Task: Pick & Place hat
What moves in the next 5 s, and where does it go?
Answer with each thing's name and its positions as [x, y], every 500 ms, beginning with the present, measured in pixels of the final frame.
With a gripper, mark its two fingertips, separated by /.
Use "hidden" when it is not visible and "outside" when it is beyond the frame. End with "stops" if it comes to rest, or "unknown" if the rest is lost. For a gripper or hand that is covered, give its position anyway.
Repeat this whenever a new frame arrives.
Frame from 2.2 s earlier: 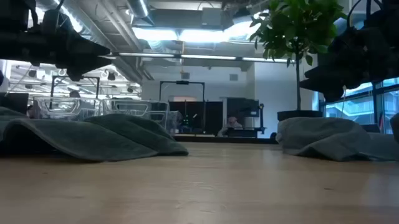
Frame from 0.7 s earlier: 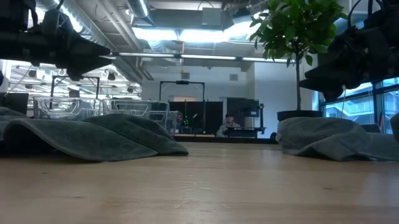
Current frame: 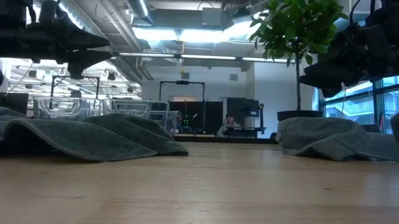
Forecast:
gray baseball cap: [7, 126] [7, 126] [7, 126] [7, 126] [7, 126] [8, 127] [9, 129] [8, 115] [24, 88] [65, 74] [107, 60]
robot's left gripper: [112, 55]/[110, 44] [113, 57]/[110, 43] [109, 42]/[100, 24] [34, 81]/[22, 62] outside outside outside outside [21, 12]/[21, 12] [130, 17]/[129, 18] [130, 23]/[130, 23]

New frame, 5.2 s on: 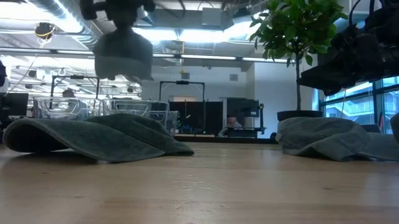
gray baseball cap: [123, 54] [98, 72] [86, 82] [102, 74] [100, 80] [100, 90] [97, 91] [95, 95] [103, 101] [105, 103] [105, 104]
robot's left gripper: [124, 30]/[124, 30] [103, 47]/[103, 47] [95, 55]/[95, 55] [106, 48]/[106, 48] [103, 55]/[103, 55] [106, 67]/[106, 67] [98, 66]/[98, 66] [101, 70]/[101, 70] [114, 76]/[113, 76] [117, 79]/[114, 80] [119, 79]/[113, 81]

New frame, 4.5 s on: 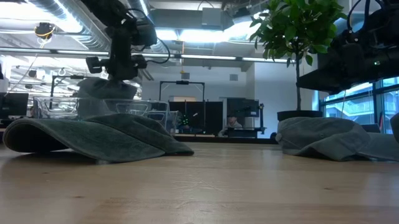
gray baseball cap: [105, 103] [105, 104] [104, 104] [105, 104] [103, 110] [102, 113] [102, 114] [103, 114] [107, 114] stops
clear plastic bin: [74, 119] [74, 119] [74, 119] [74, 119] [74, 119] [74, 119] [74, 119] [76, 119] [81, 119] stops
clear plastic bin: [137, 122] [137, 122] [137, 122] [137, 122] [137, 122] [137, 122] [137, 122] [139, 122] [144, 122] stops
robot's left gripper: [117, 79]/[114, 80] [119, 79]/[113, 81] [116, 79]/[113, 83] [117, 79]/[113, 85] [117, 77]/[112, 84] [113, 70]/[116, 76] [86, 94]/[90, 96] [85, 102]/[87, 109] [98, 100]/[99, 109] [94, 86]/[96, 94] [125, 67]/[123, 63]

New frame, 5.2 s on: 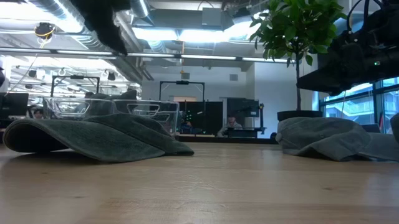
dark green baseball cap: [99, 138] [99, 138] [99, 138] [98, 138] [94, 135] [95, 136] [101, 125] [142, 68] [165, 48] [164, 78] [165, 100]
robot's left gripper: [127, 54]/[123, 48] [130, 69]/[123, 61] [126, 101]/[120, 95] [113, 118]/[113, 115] [104, 132]/[106, 133] [95, 149]/[97, 151] [105, 120]/[105, 119] [150, 25]/[150, 25] [156, 19]/[156, 18] [155, 63]/[155, 63] [155, 83]/[155, 83]

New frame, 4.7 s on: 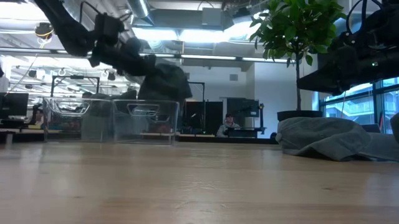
dark green baseball cap: [165, 92] [166, 105] [166, 106] [165, 107] [164, 109] stops
robot's left gripper: [156, 73]/[156, 73] [154, 86]/[155, 86] [148, 90]/[152, 91] [153, 84]/[159, 85] [152, 76]/[158, 77] [159, 66]/[161, 63] [158, 51]/[158, 46] stops
robot's right gripper: [295, 82]/[296, 85] [295, 82]/[296, 85] [295, 82]/[296, 85] [295, 82]/[296, 85] [295, 82]/[296, 85] [295, 76]/[295, 82] [281, 49]/[275, 55] [278, 92]/[270, 93] [285, 135]/[274, 129] [293, 157]/[281, 150] [281, 155]/[280, 155]

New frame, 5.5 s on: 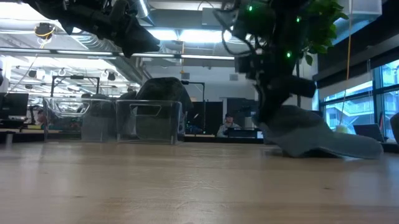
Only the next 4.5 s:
gray baseball cap: [315, 134] [253, 91] [214, 65] [211, 64] [207, 64] [203, 64] [181, 61] [148, 55] [132, 64] [123, 69]
small tree in black pot: [299, 72] [299, 72] [299, 72] [299, 72] [299, 72] [299, 72] [299, 72] [299, 72] [304, 72] [308, 72]
robot's left gripper: [159, 48]/[159, 42] [164, 33]/[164, 24] [172, 17]/[171, 9] [193, 30]/[194, 24] [196, 36]/[198, 31] [196, 33]/[196, 33] [183, 30]/[183, 30] [156, 20]/[156, 20] [128, 48]/[128, 48] [114, 39]/[114, 39]
robot's right gripper: [257, 118]/[257, 118] [224, 47]/[224, 47] [208, 22]/[208, 22] [204, 25]/[205, 25] [204, 25]/[204, 25] [203, 24]/[204, 24] [214, 30]/[218, 26] [236, 50]/[238, 44] [260, 63]/[263, 60] [279, 90]/[284, 88]

